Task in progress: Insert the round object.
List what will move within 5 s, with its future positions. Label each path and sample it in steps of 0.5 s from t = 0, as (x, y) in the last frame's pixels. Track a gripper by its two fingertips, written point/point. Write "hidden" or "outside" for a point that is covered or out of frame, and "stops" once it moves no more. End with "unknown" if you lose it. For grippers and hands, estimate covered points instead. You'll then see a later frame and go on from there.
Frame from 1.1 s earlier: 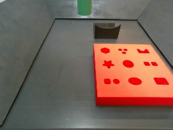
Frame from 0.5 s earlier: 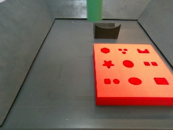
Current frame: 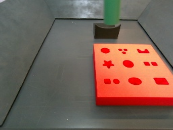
green cylinder peg: (112, 11) (118, 10) (123, 13) (128, 16) (135, 17) (144, 15) (149, 19) (147, 30) (140, 42) (135, 49) (134, 53)
gripper: outside outside outside (134, 12)/(116, 12) (144, 11)/(126, 11) (153, 8)/(136, 9) (159, 8)/(142, 10) (156, 27)/(140, 28) (146, 39)/(132, 39) (141, 47)/(128, 45) (143, 48)/(130, 47)

